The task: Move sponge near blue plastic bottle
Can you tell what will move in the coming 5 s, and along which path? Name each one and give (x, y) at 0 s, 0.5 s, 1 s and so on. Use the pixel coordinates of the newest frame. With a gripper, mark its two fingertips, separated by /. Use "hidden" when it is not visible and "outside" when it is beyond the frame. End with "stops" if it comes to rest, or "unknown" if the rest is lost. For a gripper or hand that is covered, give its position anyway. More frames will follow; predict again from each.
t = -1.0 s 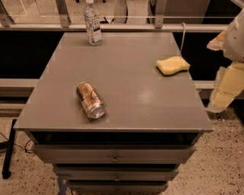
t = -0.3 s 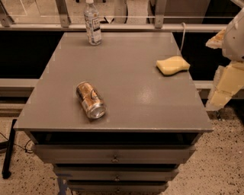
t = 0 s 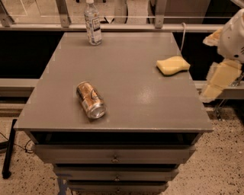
yellow sponge: (173, 66) (173, 66) (173, 66) (173, 66) (172, 64) (169, 60) (162, 51) (155, 44) (148, 43) (138, 41) (129, 40)
robot gripper with yellow fingers: (204, 100)/(204, 42) (193, 86)/(203, 39) (183, 75)/(198, 39) (179, 74)/(197, 45) (178, 73)/(191, 51) (175, 67)/(184, 53) (172, 54)/(177, 45) (168, 45)/(171, 39) (161, 43)/(163, 38) (150, 41)/(152, 36) (141, 40)/(143, 35)

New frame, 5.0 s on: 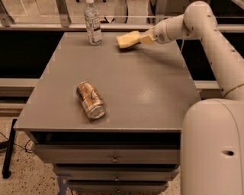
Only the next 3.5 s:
yellow sponge: (129, 40) (124, 40) (118, 41) (116, 41) (114, 41) stops
robot gripper with yellow fingers: (141, 40)/(143, 35) (134, 41)/(137, 36) (129, 41)/(131, 36) (126, 41)/(129, 36) (123, 43)/(128, 35) (121, 47)/(131, 32) (132, 46)/(148, 25) (143, 43)/(161, 21)

